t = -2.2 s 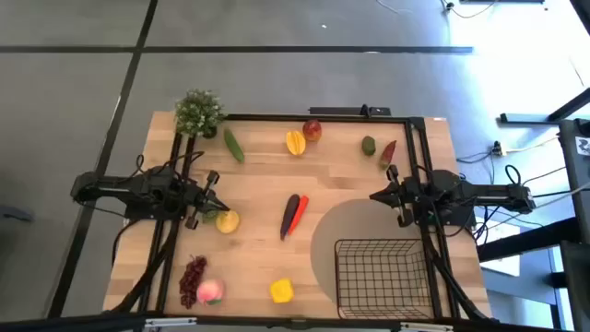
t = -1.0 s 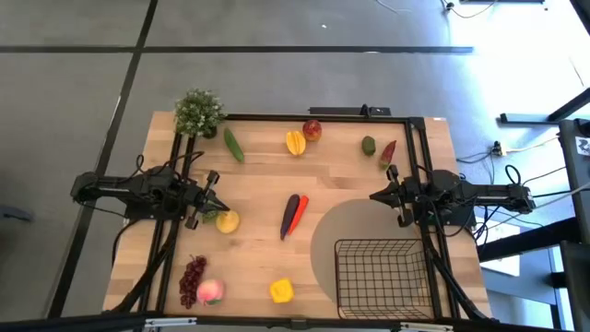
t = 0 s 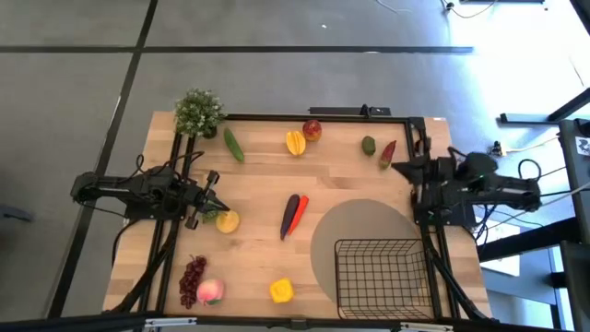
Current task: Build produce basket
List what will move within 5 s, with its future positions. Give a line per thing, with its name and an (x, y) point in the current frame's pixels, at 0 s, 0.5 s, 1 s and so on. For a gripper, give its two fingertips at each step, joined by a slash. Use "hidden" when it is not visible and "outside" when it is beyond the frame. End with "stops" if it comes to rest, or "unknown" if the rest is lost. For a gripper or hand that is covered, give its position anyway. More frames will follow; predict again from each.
robot's right gripper: (391, 163)/(391, 163) (376, 145)/(376, 145) (381, 155)/(381, 155) (368, 160)/(372, 154) (360, 152)/(370, 146) (359, 153)/(369, 147) (357, 145)/(377, 133) (365, 130)/(386, 120) (361, 139)/(381, 129) (356, 145)/(375, 134) (353, 148)/(372, 139)

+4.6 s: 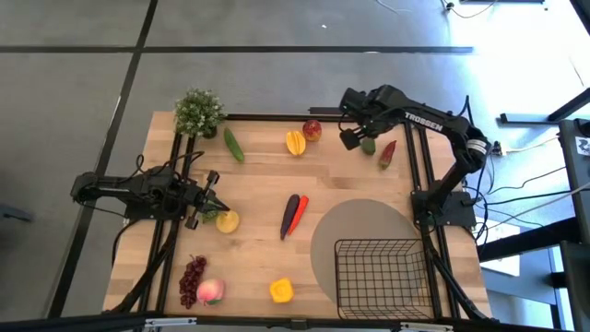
green avocado: (369, 146) (369, 146) (369, 146) (369, 146) (369, 146) (369, 146) (368, 146) hidden hidden (348, 171) (373, 231)
robot's left gripper: (229, 210)/(229, 210) (231, 194)/(231, 194) (230, 183)/(230, 183) (238, 180)/(238, 180) (238, 180)/(238, 180) (238, 180)/(238, 180) (238, 180)/(238, 180) (238, 180)/(238, 180) (239, 174)/(239, 174) (247, 171)/(247, 171) (268, 163)/(268, 163)
robot's right gripper: (355, 144)/(374, 135) (353, 147)/(373, 138) (360, 154)/(381, 146) (362, 153)/(382, 147) (359, 154)/(378, 148) (360, 150)/(375, 146) (363, 151)/(370, 148) (353, 149)/(360, 146) (342, 153)/(349, 149) (343, 180)/(350, 176) (371, 247)/(375, 240)

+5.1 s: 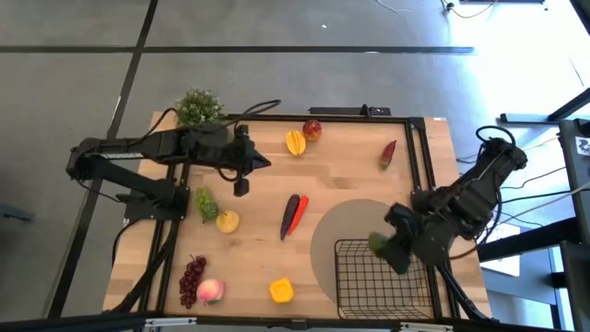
green avocado: (379, 244) (395, 261) hidden hidden hidden hidden hidden (405, 268) stops
robot's left gripper: (272, 164)/(272, 164) (277, 172)/(277, 172) (277, 173)/(277, 173) (277, 173)/(277, 173) (276, 175)/(276, 175) (275, 184)/(275, 184) (269, 188)/(269, 188) (252, 196)/(252, 196) (242, 218)/(242, 218) (243, 224)/(243, 224) (230, 226)/(230, 226)
robot's right gripper: (381, 256)/(386, 250) (397, 272)/(402, 265) (400, 272)/(406, 265) (399, 272)/(407, 264) (399, 271)/(407, 264) (398, 272)/(408, 262) (393, 273)/(403, 262) (373, 252)/(381, 239) (364, 245)/(371, 229) (355, 227)/(364, 213) (346, 213)/(354, 199)

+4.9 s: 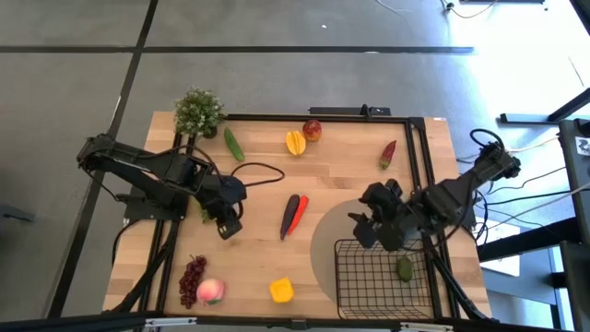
robot's left gripper: (235, 226)/(235, 226) (219, 227)/(219, 227) (219, 227)/(219, 227) (219, 227)/(219, 227) (226, 216)/(226, 216) (225, 217)/(225, 217) (225, 217)/(225, 218) (221, 210)/(226, 216) stops
robot's right gripper: (349, 214)/(358, 201) (330, 208)/(335, 192) (329, 200)/(332, 189) (329, 192)/(330, 185) stops

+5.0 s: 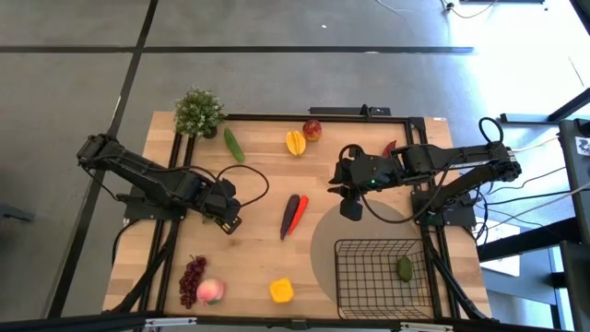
round yellow pear: (228, 220) (228, 220) (228, 220) (228, 220) (229, 219) (231, 219) (244, 219) (263, 213) (286, 207) (322, 217) (354, 232)
robot's left gripper: (224, 212)/(229, 217) (225, 212)/(232, 218) (223, 211)/(233, 220) (225, 212)/(234, 221) (225, 212)/(234, 221) (228, 215)/(235, 221) (240, 214)/(245, 221) (255, 204)/(259, 212) (280, 199)/(283, 208) (318, 205)/(318, 216) (353, 223)/(352, 234)
robot's right gripper: (328, 190)/(329, 184) (328, 190)/(329, 184) (328, 190)/(329, 184) (328, 190)/(329, 184) (328, 190)/(329, 184) (328, 190)/(329, 184) (328, 190)/(329, 184) (328, 191)/(329, 185) (343, 197)/(343, 190) (370, 197)/(371, 191) (385, 185)/(387, 178)

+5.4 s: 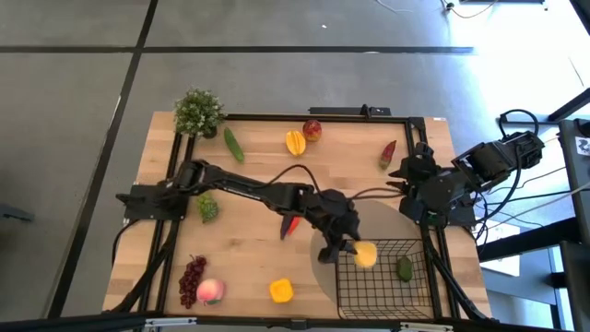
round yellow pear: (364, 254) (359, 262) (355, 261) (352, 263) (350, 264) (350, 264) (350, 264) (352, 265) (356, 267) (360, 269) (350, 272)
robot's left gripper: (360, 243)/(357, 253) (354, 252)/(350, 262) (352, 252)/(349, 261) (349, 254)/(346, 264) (348, 254)/(345, 264) (348, 254)/(345, 264) (348, 254)/(345, 264) (348, 253)/(346, 263) (347, 253)/(345, 263) (348, 251)/(345, 264) (347, 233)/(344, 246)
robot's right gripper: (387, 183)/(389, 177) (387, 183)/(389, 177) (385, 184)/(387, 178) (385, 185)/(387, 179) (385, 185)/(387, 179) (392, 210)/(391, 204) (394, 243)/(390, 237) stops

